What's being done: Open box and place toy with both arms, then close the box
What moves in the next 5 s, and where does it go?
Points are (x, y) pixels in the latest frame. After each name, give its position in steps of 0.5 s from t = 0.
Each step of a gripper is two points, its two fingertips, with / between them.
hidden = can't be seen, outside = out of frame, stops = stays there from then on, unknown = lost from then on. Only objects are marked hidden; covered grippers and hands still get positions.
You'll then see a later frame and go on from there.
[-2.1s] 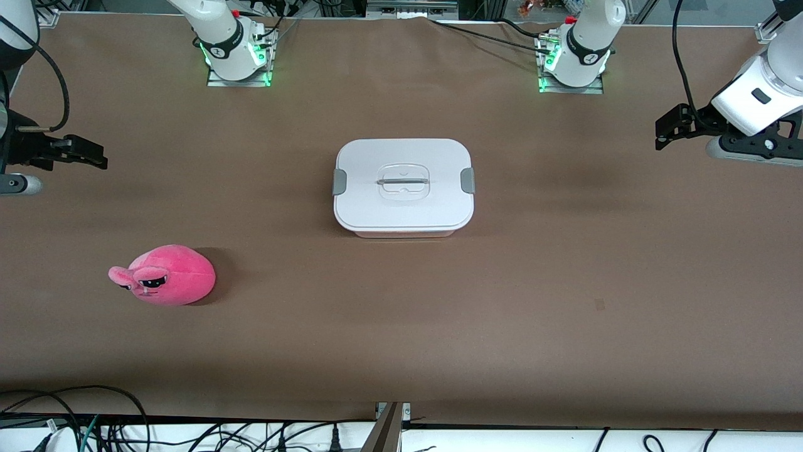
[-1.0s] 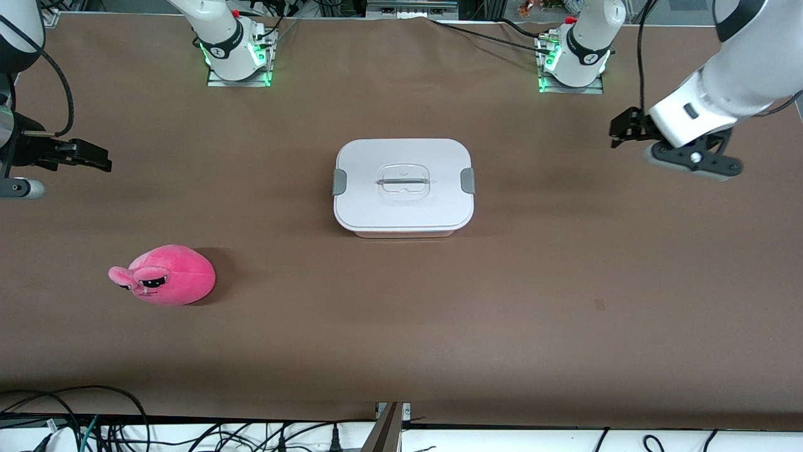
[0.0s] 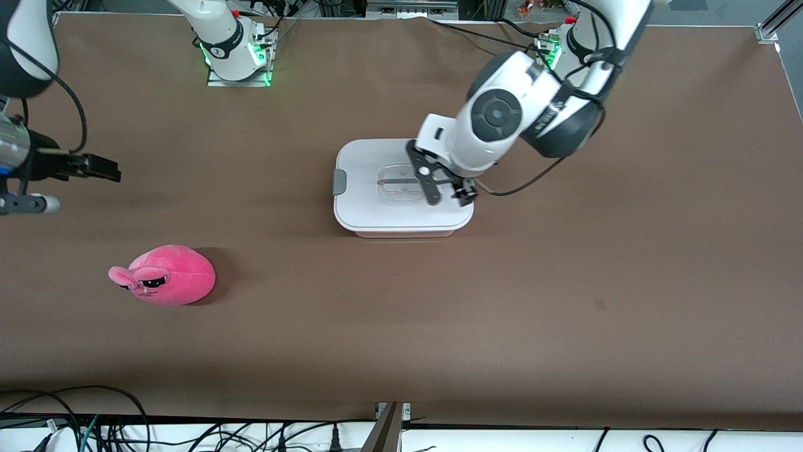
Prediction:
white box lid with grey clips: (404, 185) (404, 185) (404, 185) (404, 185) (413, 172) (485, 177) (578, 206) (609, 222) (612, 231) (615, 240) (616, 238)
pink plush toy: (167, 275) (167, 275) (167, 275) (167, 275) (167, 275) (167, 275) (167, 275) (174, 268) (186, 256) (197, 243) (241, 217)
robot's left gripper: (441, 158)/(457, 194) (416, 157)/(425, 193) (410, 175)/(414, 194) (410, 181)/(410, 184) (412, 160)/(413, 162) (483, 163)/(484, 166) (610, 206)/(611, 209) (625, 231)/(625, 234) (627, 236)/(626, 239) (625, 239)/(625, 241) (629, 234)/(629, 237)
robot's right gripper: (69, 176)/(116, 177) (84, 198)/(129, 198) (91, 219)/(135, 208) (95, 234)/(137, 218) (103, 244)/(144, 231) (109, 250)/(150, 246) (124, 264)/(161, 262) (143, 270)/(156, 269) (150, 269)/(153, 269) (173, 238)/(176, 237) (226, 191)/(229, 189)

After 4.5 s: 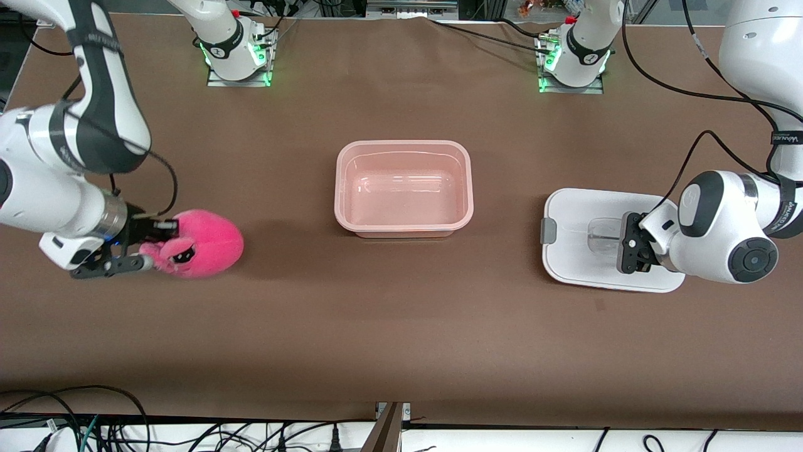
white box lid with grey clips: (615, 240) (616, 238) (617, 236) (617, 235) (617, 235) (617, 235) (585, 225) (534, 209) (449, 182) (414, 185) (402, 180)
pink plush toy: (197, 244) (240, 218) (283, 192) (315, 175) (334, 176) (371, 187) (387, 193) (390, 197) (390, 197) hidden hidden
robot's left gripper: (625, 239)/(625, 241) (629, 234)/(629, 237) (628, 234)/(627, 236) (628, 234)/(628, 237) (628, 234)/(628, 237) (628, 234)/(628, 237) (623, 235)/(623, 238) (554, 209)/(553, 212) (448, 172)/(447, 175) (421, 180)/(421, 183) (409, 174)/(408, 176)
robot's right gripper: (173, 238)/(176, 238) (225, 191)/(228, 189) (295, 166)/(298, 163) (312, 166)/(314, 164) (345, 159)/(347, 157) (362, 146)/(385, 126) (316, 158)/(355, 135) (172, 219)/(222, 209) (124, 228)/(174, 224) (110, 229)/(157, 227) (108, 228)/(154, 228)

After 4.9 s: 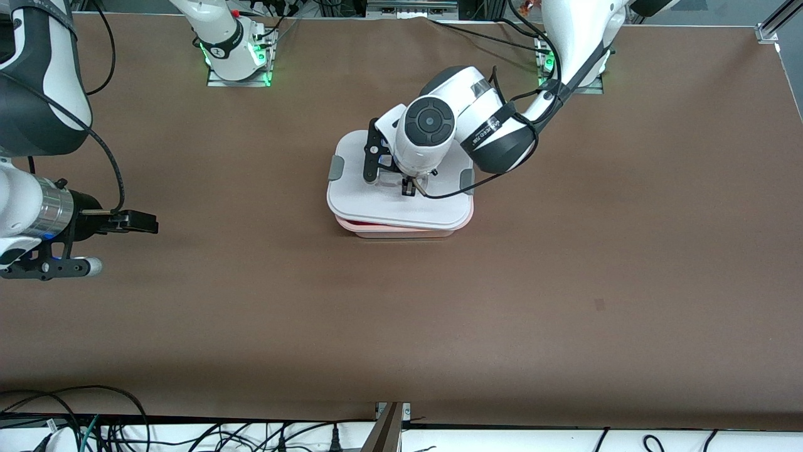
robot's left gripper: (408, 173)/(408, 176) (412, 178)/(412, 181) (412, 177)/(411, 180) (413, 178)/(413, 181) (413, 178)/(413, 181) (414, 180)/(414, 183) (413, 181)/(413, 184) (413, 182)/(413, 185) (411, 181)/(411, 184) (412, 178)/(413, 189) (416, 154)/(420, 189)
robot's right gripper: (108, 229)/(154, 228) (86, 220)/(134, 222) (65, 202)/(117, 205) (42, 167)/(92, 171) (56, 157)/(105, 160) (65, 159)/(113, 159) (64, 163)/(113, 163) (65, 164)/(113, 164) stops

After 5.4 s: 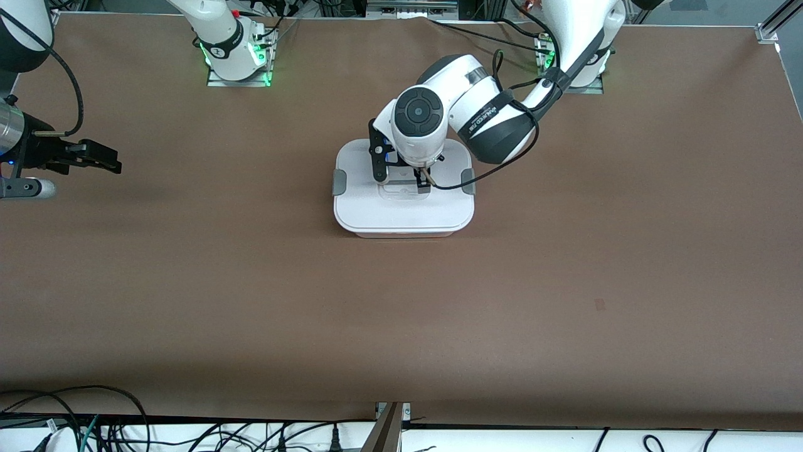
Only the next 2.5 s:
robot's left gripper: (419, 144)/(423, 181) (453, 127)/(475, 162) (555, 147)/(598, 174) (644, 163)/(700, 181) (668, 157)/(725, 166) (664, 158)/(717, 164)

